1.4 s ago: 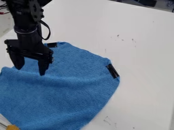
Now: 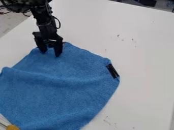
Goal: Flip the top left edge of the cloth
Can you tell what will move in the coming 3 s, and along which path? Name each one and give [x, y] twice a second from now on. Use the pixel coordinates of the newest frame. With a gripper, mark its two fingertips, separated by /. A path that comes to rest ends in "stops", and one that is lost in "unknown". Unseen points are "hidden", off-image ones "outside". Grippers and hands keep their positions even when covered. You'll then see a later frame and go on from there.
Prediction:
blue cloth with black tape: [52, 89] [52, 77] [51, 69] [51, 68] [51, 69] [52, 70] [52, 70]
black robot gripper: [44, 53]/[57, 56] [47, 43]/[60, 46] [48, 35]/[62, 39] [44, 30]/[60, 37] [43, 27]/[60, 34] [43, 25]/[60, 31] [43, 23]/[60, 30]

